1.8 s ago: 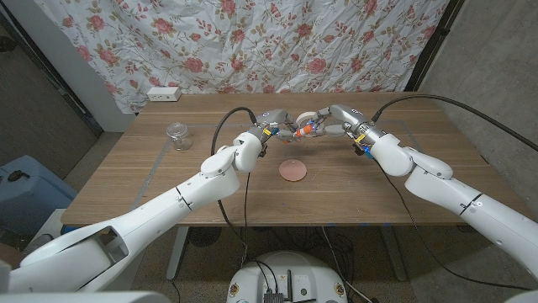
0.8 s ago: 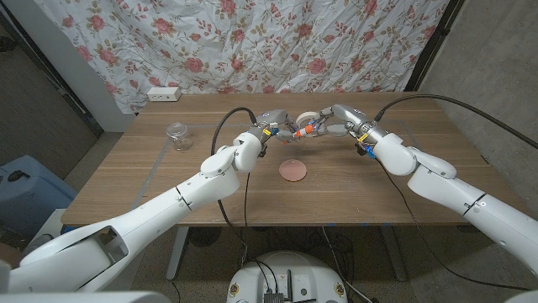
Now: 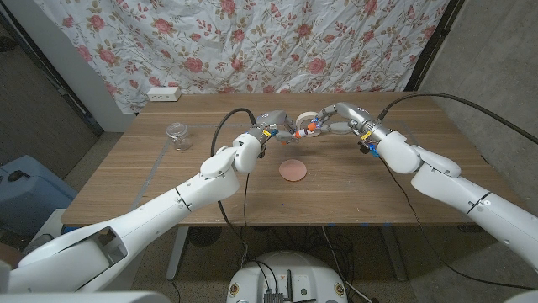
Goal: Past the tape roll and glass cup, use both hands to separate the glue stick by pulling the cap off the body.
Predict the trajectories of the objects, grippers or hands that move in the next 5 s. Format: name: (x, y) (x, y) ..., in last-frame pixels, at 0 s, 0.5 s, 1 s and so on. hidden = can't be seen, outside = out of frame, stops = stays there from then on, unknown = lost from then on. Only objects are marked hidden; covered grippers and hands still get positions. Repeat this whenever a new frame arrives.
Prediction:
glue stick body: (293, 136) (287, 136) (279, 137) (272, 139) (265, 141) (260, 141) (257, 143) (256, 146) (255, 150) stops
orange glue cap: (312, 126) (315, 125) (319, 126) (324, 128) (328, 131) (333, 135) (337, 139) (340, 142) (342, 144) stops
robot's left hand: (299, 137) (295, 137) (287, 137) (278, 140) (272, 141) (266, 141) (262, 142) (261, 147) (260, 150) stops
robot's right hand: (315, 126) (318, 124) (323, 124) (327, 126) (330, 129) (335, 134) (339, 139) (342, 141) (343, 142) stops

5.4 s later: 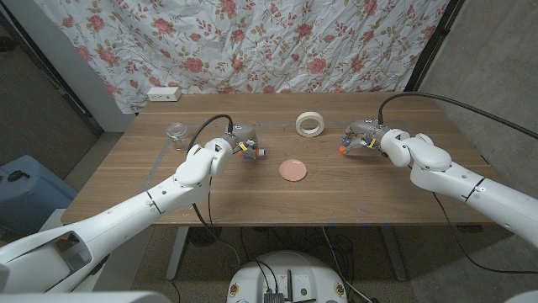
robot's left hand: (257, 154) (255, 154) (253, 156) (253, 157) (253, 158) (252, 158) (250, 156) (249, 156) (248, 154) (248, 148) (249, 141)
robot's right hand: (343, 146) (341, 146) (340, 147) (340, 146) (340, 147) (340, 147) (340, 147) (339, 146) (336, 142) (335, 136) (334, 127)

